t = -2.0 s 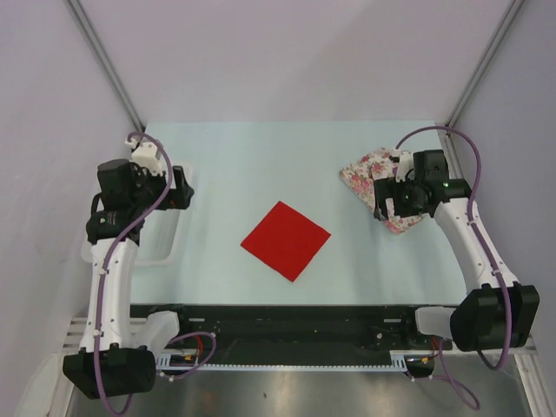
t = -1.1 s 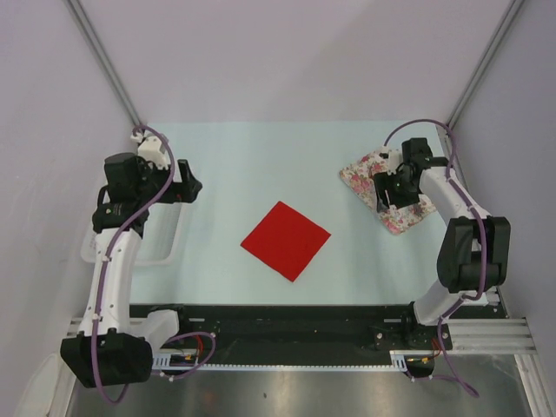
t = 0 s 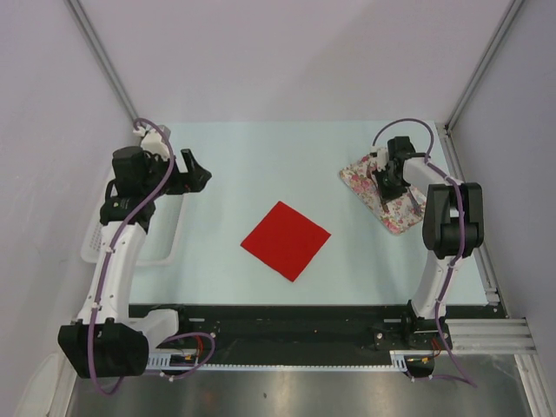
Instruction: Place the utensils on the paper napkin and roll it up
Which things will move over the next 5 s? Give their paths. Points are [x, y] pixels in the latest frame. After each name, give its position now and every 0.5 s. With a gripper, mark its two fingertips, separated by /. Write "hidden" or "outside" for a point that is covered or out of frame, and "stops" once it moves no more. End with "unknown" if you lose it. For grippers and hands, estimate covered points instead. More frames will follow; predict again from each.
purple metal fork: [379, 189] [366, 153] [319, 174] [300, 194] [300, 198] [299, 201] [297, 207] [294, 217] [293, 236] stops
robot's left gripper: [184, 175]/[210, 174] [192, 162]/[214, 157] [227, 189]/[239, 183] [246, 202]/[255, 198] [252, 207]/[258, 200] [259, 209]/[263, 205] [261, 210]/[261, 210] [257, 210]/[257, 210] [263, 222]/[263, 222] stops
robot's right gripper: [383, 202]/[383, 202] [373, 161]/[373, 161] [349, 192]/[349, 192] [328, 190]/[328, 190] [328, 192]/[328, 192] [324, 195]/[324, 195] [322, 206]/[319, 192] [302, 213]/[311, 177] [293, 246]/[297, 226] [286, 242]/[290, 229] [287, 235]/[288, 231]

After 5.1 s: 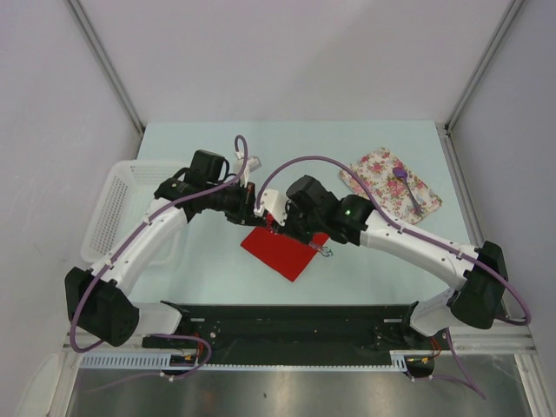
purple metal fork: [295, 237] [296, 234] [301, 214] [287, 218] [292, 219] [299, 215] [298, 216] [293, 218] [291, 224] stops
robot's left gripper: [266, 224]/[266, 224] [267, 224]/[267, 224] [225, 183]/[248, 185] [216, 176]/[239, 170] [233, 226]/[250, 222] [249, 234]/[264, 232] [259, 230]/[274, 228] [241, 204]/[261, 201] [240, 206]/[260, 202] [239, 206]/[259, 202] [238, 190]/[259, 190]
robot's right gripper: [287, 235]/[288, 231] [288, 234]/[288, 233] [296, 211]/[296, 211] [283, 213]/[283, 213] [293, 216]/[293, 216] [298, 211]/[298, 211] [299, 210]/[299, 210] [293, 212]/[293, 212] [293, 222]/[293, 222] [289, 221]/[295, 221] [291, 181]/[306, 180]

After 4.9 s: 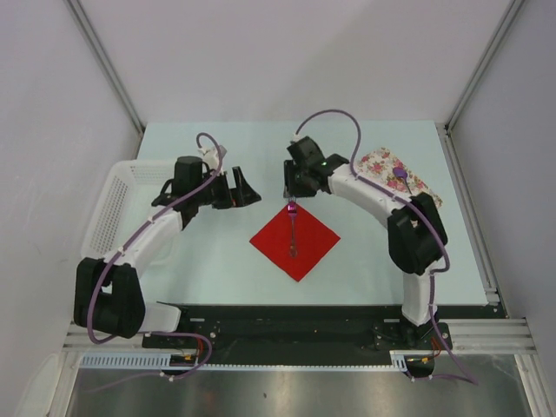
iridescent metal spoon: [407, 189] [407, 189] [407, 189] [406, 188] [387, 192] [326, 213] [295, 227] [295, 232] [298, 234] [298, 233] [296, 226]
robot's left gripper: [239, 199]/[259, 197] [240, 176]/[259, 182] [244, 175]/[262, 182] [246, 174]/[263, 181] [240, 172]/[258, 181] [244, 170]/[258, 201] [261, 190]/[267, 212] [268, 210]/[268, 211] [269, 220]/[269, 220] [272, 235]/[272, 235] [266, 221]/[266, 221]
robot's right gripper: [287, 195]/[297, 195] [373, 166]/[392, 160] [397, 192]/[410, 188] [404, 189]/[408, 188] [389, 176]/[389, 176] [300, 208]/[300, 208] [291, 229]/[291, 229] [289, 234]/[289, 234] [311, 191]/[305, 194] [344, 149]/[339, 165] [325, 176]/[345, 157]

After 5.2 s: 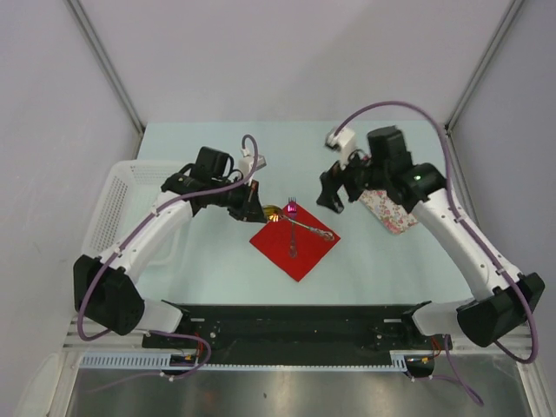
iridescent metal spoon: [295, 222] [297, 226] [299, 227] [300, 228] [302, 227] [307, 217] [305, 220] [300, 218] [298, 219] [298, 222] [298, 225]
robot's left gripper: [267, 220]/[267, 220] [269, 224]/[269, 224] [271, 225]/[271, 225] [272, 225]/[272, 225] [272, 227]/[272, 227] [233, 195]/[253, 196] [184, 169]/[202, 160] [181, 147]/[209, 151] [198, 151]/[221, 155] [199, 151]/[222, 155] [203, 159]/[225, 167]
robot's right gripper: [318, 201]/[335, 180] [298, 234]/[302, 222] [292, 232]/[296, 223] [294, 227]/[295, 224] [295, 226]/[295, 226] [307, 212]/[307, 212] [307, 218]/[307, 218] [300, 215]/[300, 215] stops

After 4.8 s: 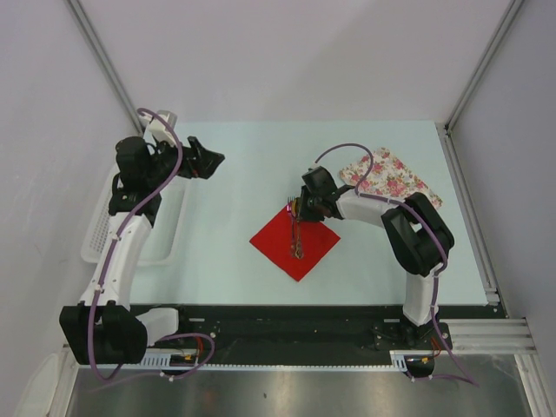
robot's left gripper: [200, 151]/[223, 155] [232, 204]/[245, 227] [278, 268]/[277, 284] [292, 275]/[290, 288] [301, 272]/[300, 283] [302, 276]/[302, 276] [301, 255]/[301, 255] [300, 238]/[300, 238] [299, 232]/[299, 232] [299, 228]/[299, 228] [296, 226]/[297, 234]
robot's right gripper: [297, 218]/[300, 219] [301, 203]/[306, 203] [315, 224]/[318, 224] [315, 228]/[318, 228] [318, 226]/[320, 227] [317, 226]/[319, 226] [317, 226]/[319, 227] [317, 230]/[320, 231] [314, 236]/[315, 237] [307, 247]/[308, 247] [309, 252]/[309, 252]

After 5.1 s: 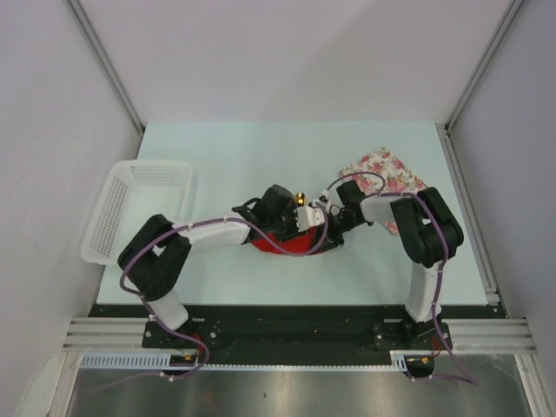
robot's left gripper: [294, 222]/[296, 234] [282, 240]/[288, 244] [289, 250]/[294, 250] [282, 252]/[287, 252] [279, 256]/[282, 255] [279, 256]/[281, 256] [279, 256]/[281, 256] [280, 254]/[282, 253] [297, 237]/[299, 237] stops

